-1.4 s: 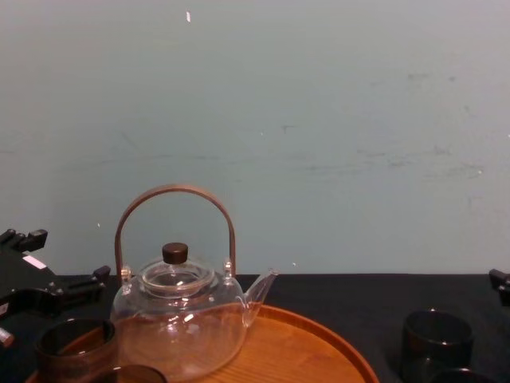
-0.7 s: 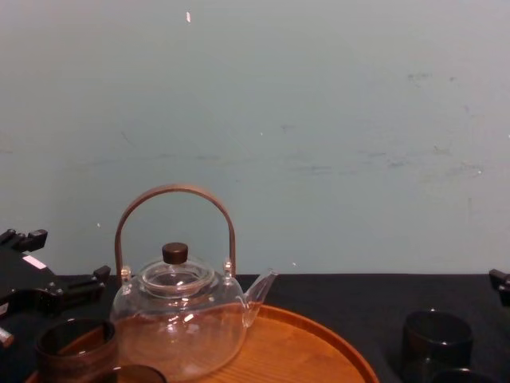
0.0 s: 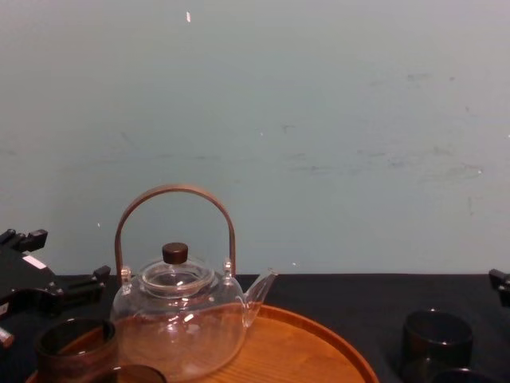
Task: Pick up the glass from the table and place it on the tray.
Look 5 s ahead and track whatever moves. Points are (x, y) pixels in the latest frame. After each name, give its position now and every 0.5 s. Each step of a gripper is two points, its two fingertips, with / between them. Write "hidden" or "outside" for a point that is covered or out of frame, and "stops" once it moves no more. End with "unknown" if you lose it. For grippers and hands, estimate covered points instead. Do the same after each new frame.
right gripper: (493, 277)/(508, 242) outside outside outside outside outside outside outside outside outside (422, 381)/(480, 378)

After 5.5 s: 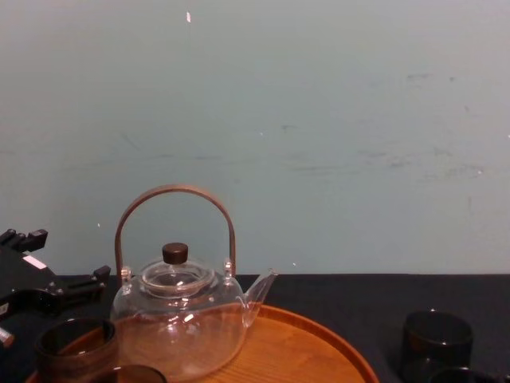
smoky glass cup: (461, 378) (461, 378) (461, 377) (461, 377) (461, 377) (461, 376) (456, 370) (431, 362) (391, 359) (345, 364) (299, 368)
right gripper: (419, 381)/(473, 379) (419, 381)/(472, 379) (419, 381)/(472, 378) (419, 381)/(472, 378) (419, 381)/(472, 377) (419, 381)/(472, 377) (413, 381)/(468, 356) (386, 381)/(441, 341) (346, 381)/(403, 336) (301, 381)/(358, 345) (256, 381)/(313, 353)

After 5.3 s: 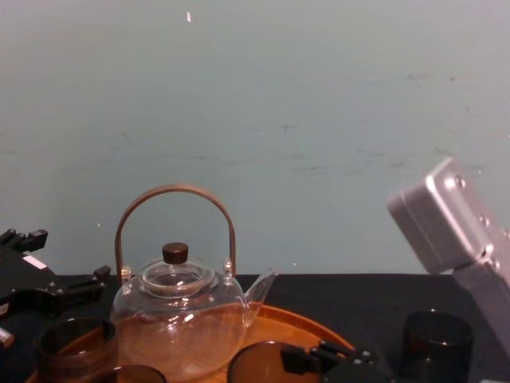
smoky glass cup: (272, 371) (262, 377) (262, 381) hidden hidden hidden hidden hidden hidden hidden hidden
right gripper: (229, 381)/(286, 358) (221, 381)/(278, 374) (216, 381)/(277, 381) (217, 381)/(285, 359) (264, 353)/(327, 299) (355, 312)/(405, 265) (450, 320)/(471, 282) (491, 340)/(508, 306) (455, 352)/(496, 318) (425, 356)/(479, 324) (413, 354)/(465, 322)

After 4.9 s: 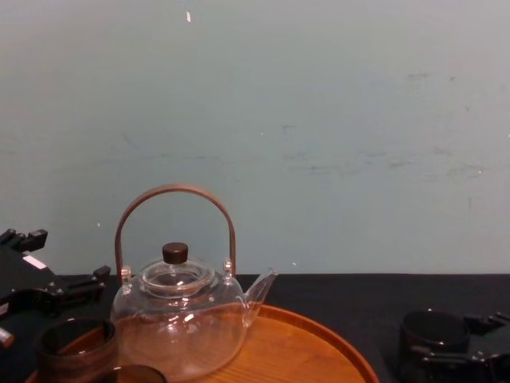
smoky glass cup: (433, 349) (433, 349) (433, 348) (433, 347) (433, 347) (415, 317) (355, 297) (300, 316) (289, 341) (292, 350) (292, 351)
right gripper: (414, 355)/(467, 323) (406, 349)/(459, 319) (407, 348)/(458, 319) (408, 347)/(458, 319) (409, 346)/(457, 318) (392, 314)/(440, 286) (330, 292)/(380, 261) (275, 314)/(324, 278) (264, 343)/(312, 306) (276, 327)/(325, 291) (292, 284)/(343, 249)

